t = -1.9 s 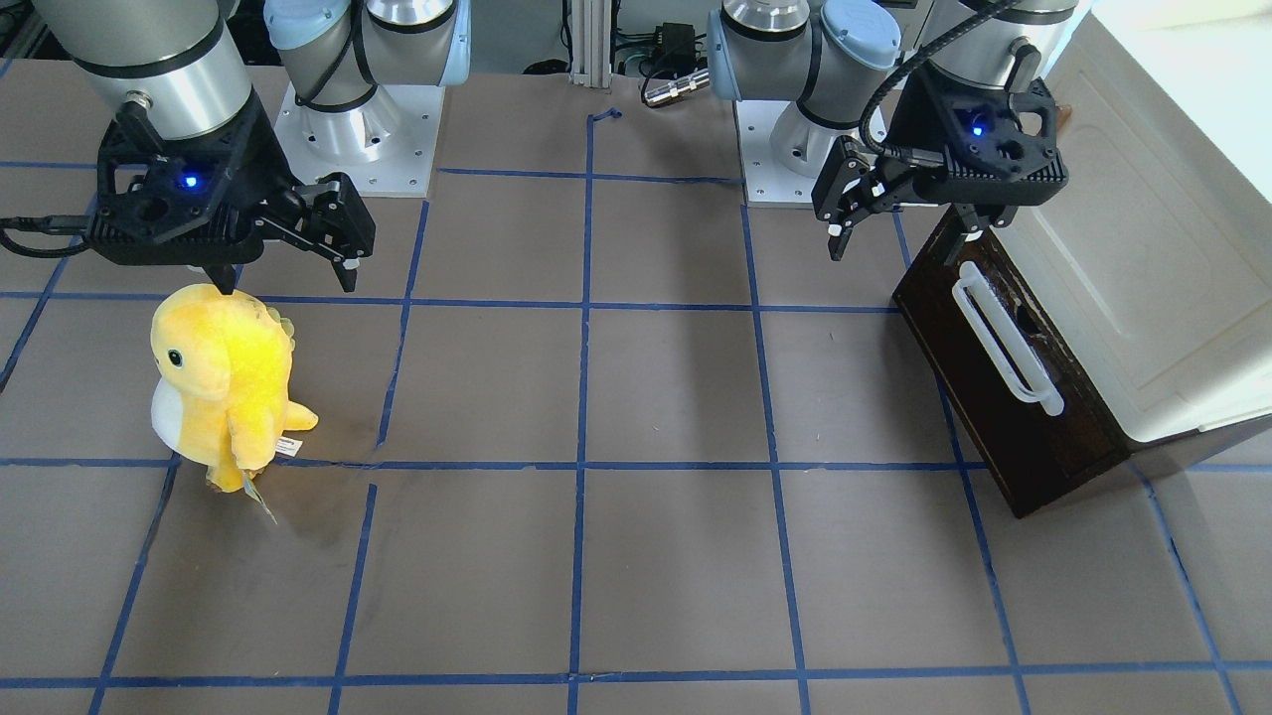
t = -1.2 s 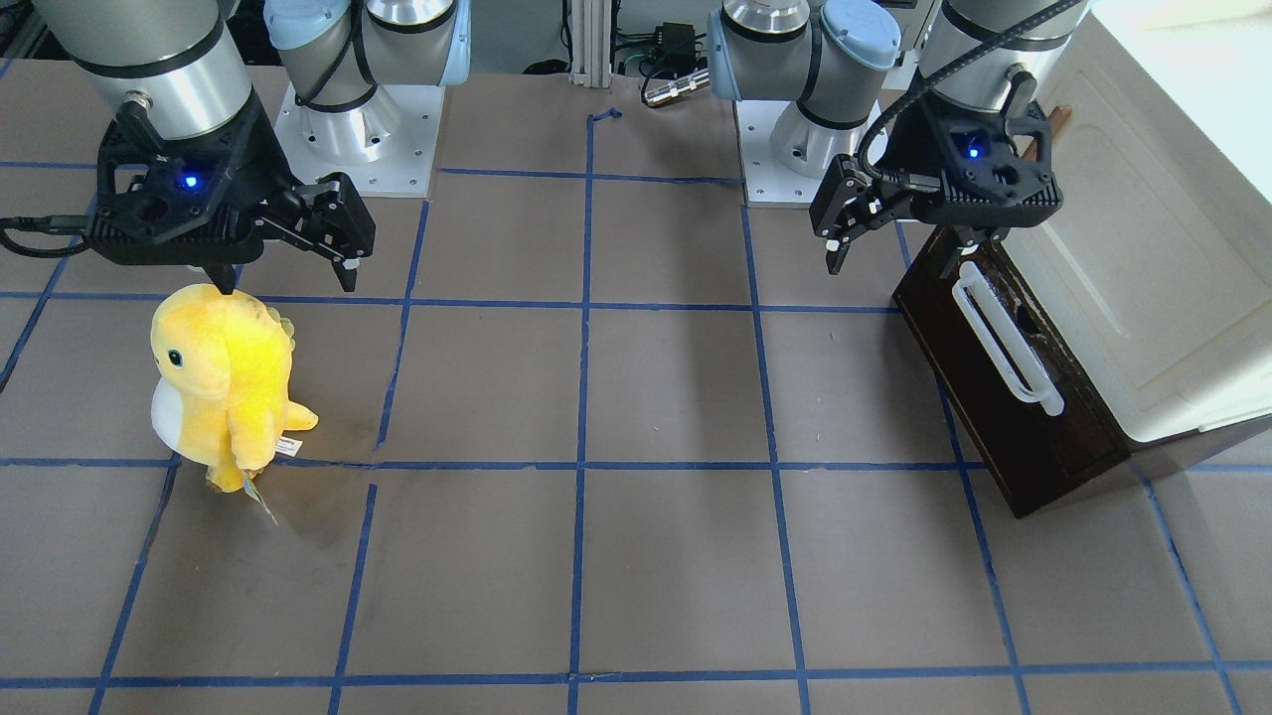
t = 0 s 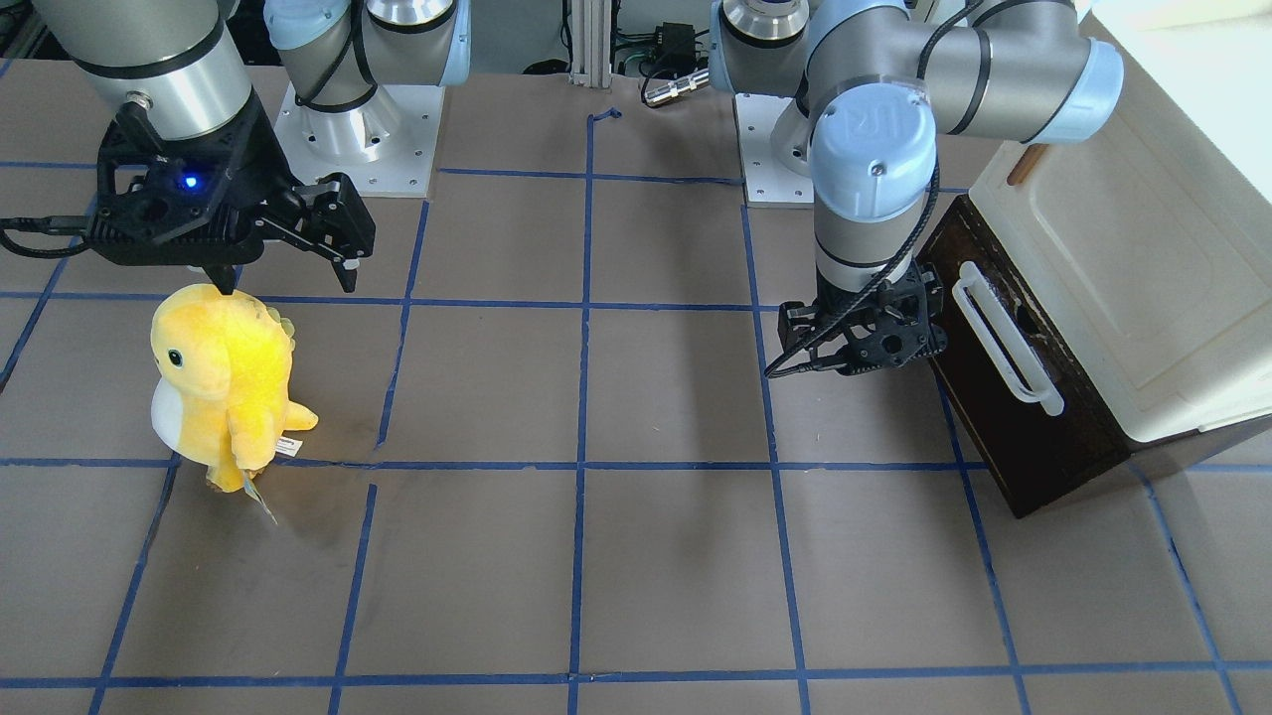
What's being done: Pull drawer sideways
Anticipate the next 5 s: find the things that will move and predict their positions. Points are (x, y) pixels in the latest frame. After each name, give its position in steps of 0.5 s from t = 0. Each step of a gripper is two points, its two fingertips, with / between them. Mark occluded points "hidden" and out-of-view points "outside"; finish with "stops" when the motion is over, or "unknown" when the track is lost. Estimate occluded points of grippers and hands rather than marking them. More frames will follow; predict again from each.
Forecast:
robot's left gripper: (897, 332)/(816, 353) (942, 321)/(865, 347) (990, 323)/(917, 348) (1015, 334)/(944, 356) (1020, 345)/(954, 364) (1027, 351)/(975, 366) (1024, 353)/(979, 365) (1023, 354)/(984, 364) stops

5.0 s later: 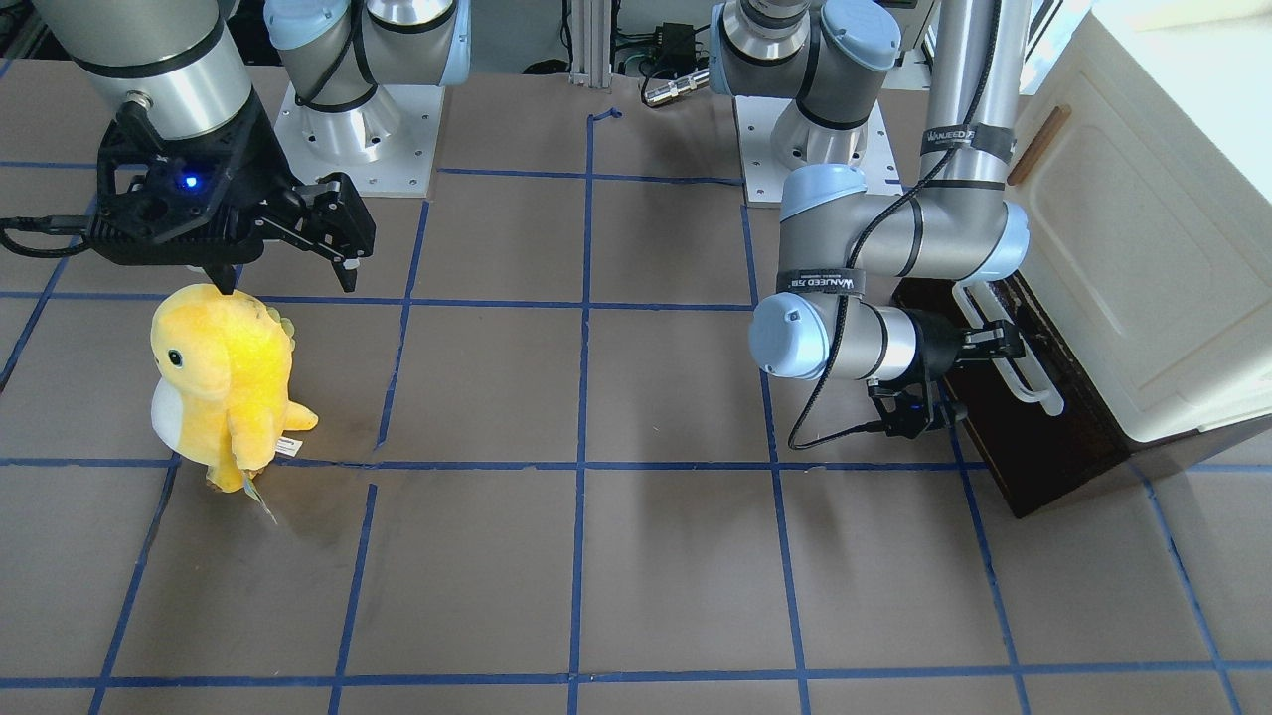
dark wooden drawer with white handle: (1097, 338) (1097, 338) (1097, 338) (1097, 338) (1091, 339) (1076, 344) (1059, 348) (1038, 351) (1017, 354) stops
robot's left gripper: (1021, 347)/(989, 356) (1017, 347)/(989, 354) (1013, 348)/(990, 354) (1011, 350)/(993, 355) (1011, 350)/(993, 354) (1000, 355)/(982, 359) (969, 364)/(951, 369) (934, 371)/(917, 375) (915, 374)/(898, 377) stops

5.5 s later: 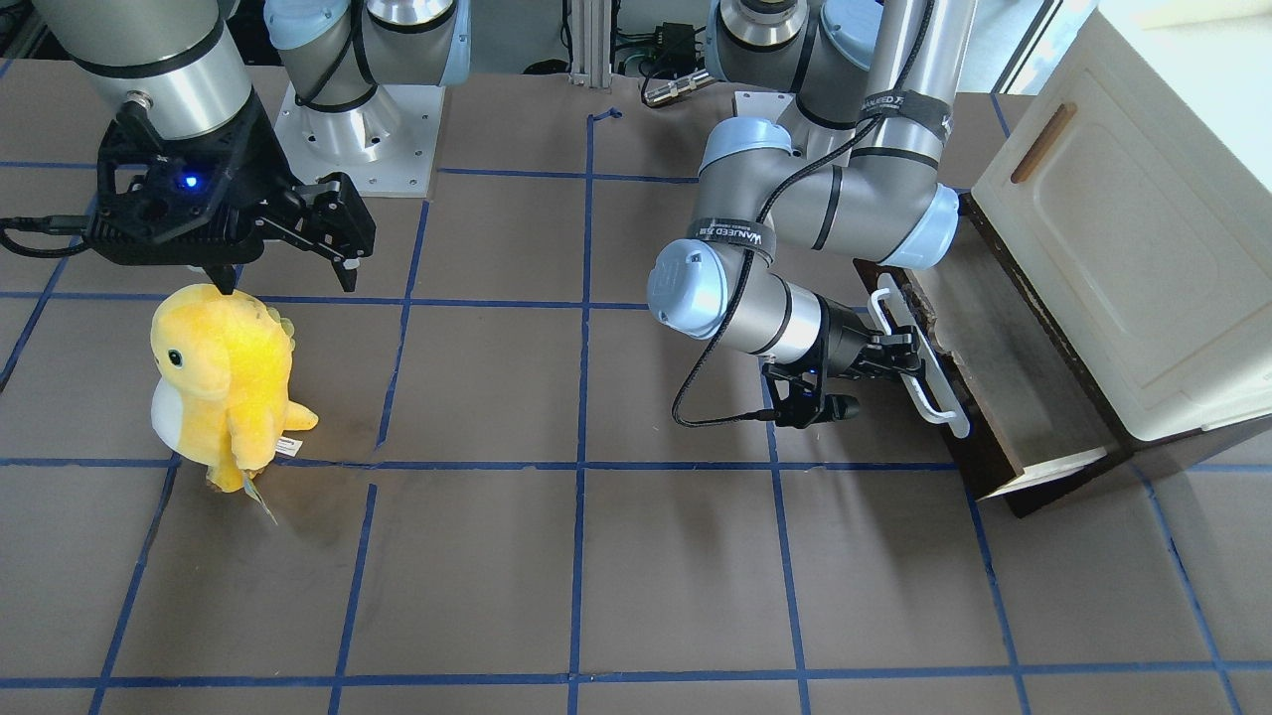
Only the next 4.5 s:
robot's left gripper: (922, 370)/(904, 373) (923, 369)/(906, 373) (925, 369)/(907, 372) (930, 367)/(901, 372) (941, 361)/(882, 372) (934, 367)/(862, 376) (895, 337)/(803, 338) (884, 271)/(785, 263) (914, 261)/(816, 254) (916, 260)/(818, 253)

